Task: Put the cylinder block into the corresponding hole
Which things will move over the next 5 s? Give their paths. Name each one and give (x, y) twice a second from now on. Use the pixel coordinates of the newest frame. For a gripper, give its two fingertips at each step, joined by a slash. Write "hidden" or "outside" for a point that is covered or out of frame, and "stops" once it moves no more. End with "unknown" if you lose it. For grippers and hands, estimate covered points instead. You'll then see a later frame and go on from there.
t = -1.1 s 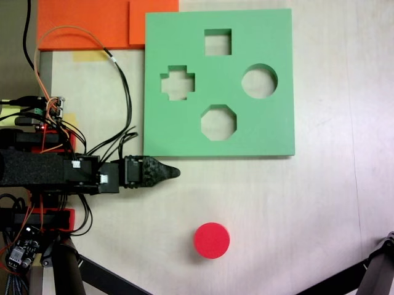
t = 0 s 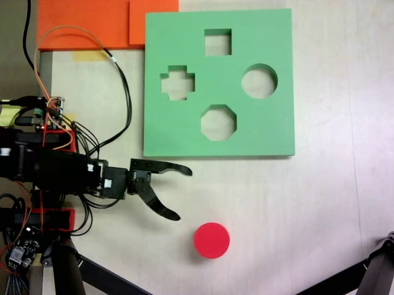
red cylinder block: (212, 240) (212, 240) (213, 240) (217, 230) (227, 171) (241, 85) (248, 82) (255, 79) (261, 77) stops
gripper: (185, 214)/(189, 180) (186, 243)/(197, 205) (209, 264)/(223, 226) (223, 262)/(234, 231) (245, 198)/(244, 163) (264, 98)/(248, 70) (282, 94)/(266, 67) (287, 86)/(270, 60) (273, 97)/(253, 67) (215, 137)/(207, 124) (184, 176)/(173, 176)

